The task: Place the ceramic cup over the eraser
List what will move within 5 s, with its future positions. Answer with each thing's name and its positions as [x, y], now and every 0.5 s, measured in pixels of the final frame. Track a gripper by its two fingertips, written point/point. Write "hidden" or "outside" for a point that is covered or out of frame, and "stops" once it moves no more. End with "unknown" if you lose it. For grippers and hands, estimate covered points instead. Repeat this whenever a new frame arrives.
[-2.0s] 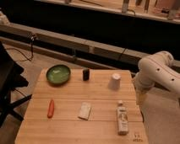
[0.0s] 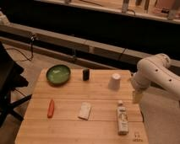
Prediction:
robot's right gripper: [134, 102]/[129, 82] [132, 102]/[127, 82] [130, 101]/[125, 82] [129, 95]/[124, 76] [122, 88]/[117, 69] [119, 81]/[113, 63] [120, 83]/[115, 65] [119, 83]/[114, 66] [119, 84]/[113, 67] [120, 86]/[114, 70] [119, 86]/[113, 71]

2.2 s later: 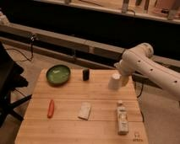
robot's right gripper: [122, 85]/[116, 67] [119, 80]/[113, 62] [119, 82]/[114, 65] [120, 84]/[114, 67] [119, 85]/[113, 69] [119, 86]/[113, 70] [119, 87]/[113, 71] [119, 87]/[112, 72] [119, 87]/[112, 72] [118, 87]/[112, 72] [116, 82]/[113, 77]

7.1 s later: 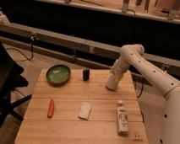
white cup: [113, 81] [109, 78] [105, 75] [101, 73] [98, 70] [94, 67] [90, 65] [87, 66] [89, 66] [88, 67] [88, 75]
robot's right gripper: [114, 77]/[113, 76] [111, 69]/[110, 68] [101, 64]/[100, 63] [87, 59]/[86, 58] [92, 61]/[91, 60] [88, 61]/[86, 60] [92, 61]/[91, 60] [88, 61]/[87, 60] [89, 62]/[88, 61] [92, 67]/[83, 58] [94, 69]/[82, 57]

